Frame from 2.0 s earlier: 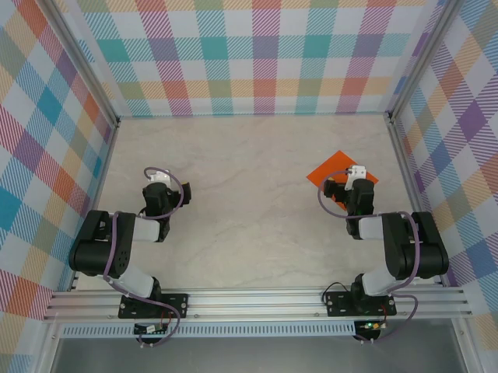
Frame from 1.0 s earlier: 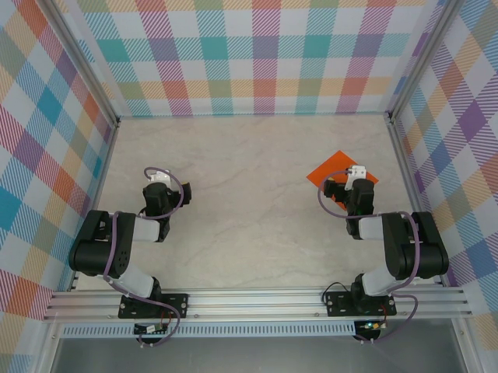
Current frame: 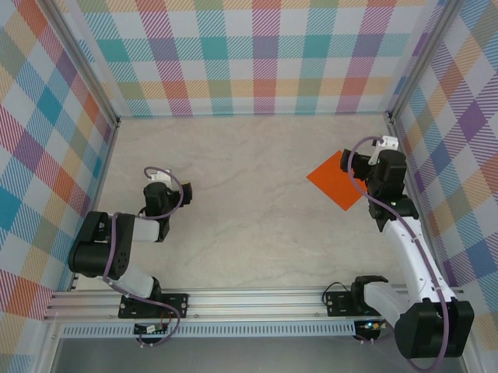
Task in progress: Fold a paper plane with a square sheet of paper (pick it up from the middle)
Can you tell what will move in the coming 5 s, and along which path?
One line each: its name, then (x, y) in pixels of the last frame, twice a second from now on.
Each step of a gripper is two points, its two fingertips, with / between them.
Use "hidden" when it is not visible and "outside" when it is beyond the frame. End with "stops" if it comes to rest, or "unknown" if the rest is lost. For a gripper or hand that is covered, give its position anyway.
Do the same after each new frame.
orange paper sheet: (342, 180) (342, 180) (342, 180) (342, 180) (342, 180) (336, 181) (284, 206) (266, 211) (266, 211) (264, 207) (263, 207)
robot's left gripper: (158, 186)/(184, 184) (145, 173)/(171, 164) (150, 172)/(175, 160) (151, 172)/(175, 158) (171, 186)/(191, 170) (175, 194)/(194, 177) (186, 198)/(206, 182) (213, 199)/(228, 190) (250, 197)/(263, 192) (247, 212)/(260, 207) (244, 210)/(258, 204)
robot's right gripper: (349, 152)/(380, 157) (330, 178)/(353, 191) (322, 156)/(340, 172) (331, 175)/(349, 194) (333, 165)/(348, 183) (323, 170)/(337, 187) (272, 203)/(290, 212) (255, 203)/(274, 208) (278, 200)/(294, 212) (271, 193)/(286, 204) (272, 190)/(287, 199)

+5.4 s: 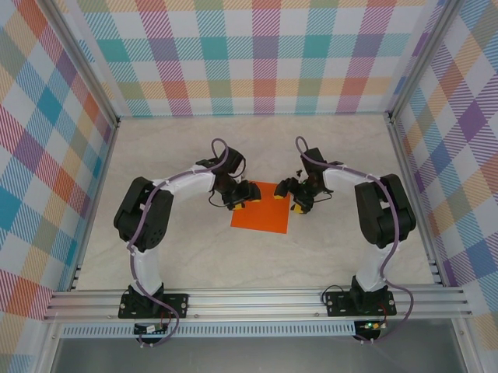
robot's left gripper: (245, 206)/(259, 201) (244, 211)/(256, 206) (242, 214)/(255, 210) (242, 214)/(255, 210) (242, 215)/(255, 210) (242, 215)/(255, 210) (242, 215)/(255, 210) (242, 215)/(255, 210) (242, 215)/(255, 211) (242, 214)/(256, 210) (254, 201)/(272, 198)
robot's right gripper: (276, 198)/(290, 209) (277, 200)/(289, 209) (273, 192)/(286, 201) (280, 179)/(293, 188) (279, 184)/(291, 193) (278, 188)/(289, 196) (266, 189)/(277, 197) (261, 187)/(273, 198) (264, 190)/(275, 202) (268, 183)/(273, 187) (272, 185)/(273, 186)

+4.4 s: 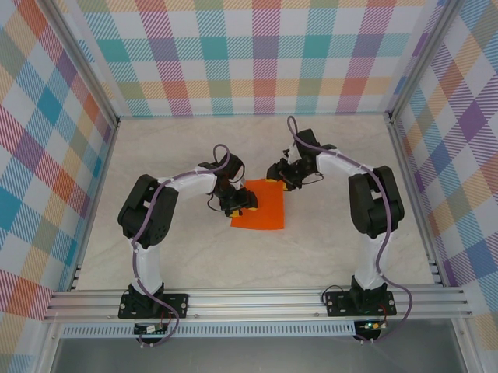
orange paper sheet: (261, 204) (258, 204) (258, 205) (258, 206) (256, 205) (252, 203) (249, 198) (248, 197) (251, 201) stops
robot's left gripper: (242, 215)/(255, 210) (250, 201)/(267, 197) (269, 206)/(291, 208) (261, 209)/(280, 214) (266, 209)/(271, 210) (261, 207)/(261, 207) (246, 196)/(246, 196) (249, 195)/(249, 195) (246, 213)/(246, 213) (260, 206)/(260, 206) (260, 206)/(260, 206)
robot's right gripper: (266, 181)/(274, 186) (272, 185)/(273, 186) (272, 187)/(274, 188) (273, 186)/(274, 187) (272, 185)/(275, 188) (273, 182)/(283, 189) (271, 178)/(282, 188) (267, 181)/(279, 191) (272, 198)/(283, 205) (276, 208)/(288, 214) (280, 207)/(292, 213)

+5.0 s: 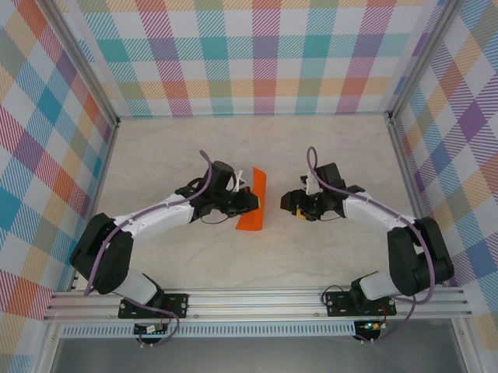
robot's left gripper: (260, 206)/(260, 206) (268, 204)/(268, 204) (261, 206)/(261, 206) (255, 205)/(257, 204) (250, 202)/(254, 199) (250, 199)/(251, 198) (245, 198)/(245, 198) (243, 201)/(244, 200) (235, 202)/(241, 198) (230, 200)/(236, 197) (238, 201)/(242, 199)
robot's right gripper: (280, 207)/(292, 213) (277, 208)/(289, 214) (271, 200)/(282, 207) (260, 196)/(270, 201) (260, 198)/(270, 203) (260, 198)/(270, 203) (260, 197)/(270, 202) (257, 197)/(267, 201) stops

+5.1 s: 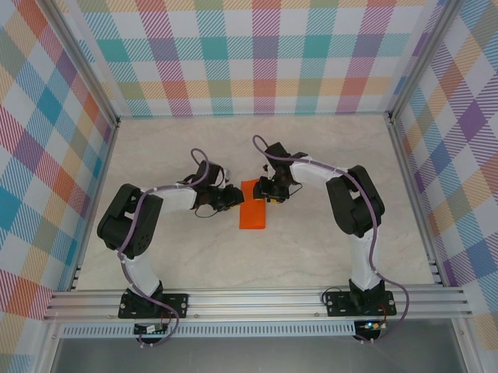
robot's right gripper: (256, 199)/(268, 201) (256, 200)/(268, 202) (261, 196)/(270, 198) (258, 197)/(260, 198) (261, 207)/(263, 208) (261, 206)/(263, 208) (261, 212)/(263, 213) (259, 219)/(262, 220) (262, 222)/(264, 223) stops

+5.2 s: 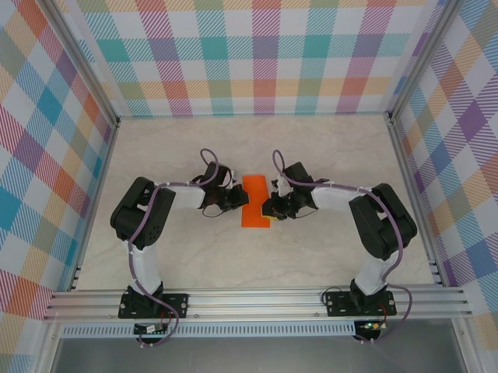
robot's right gripper: (262, 215)/(264, 216) (262, 203)/(264, 203) (260, 194)/(262, 195) (262, 193)/(264, 194) (263, 186)/(265, 187) (261, 182)/(264, 183) (261, 181)/(264, 183) (260, 180)/(263, 182) stops

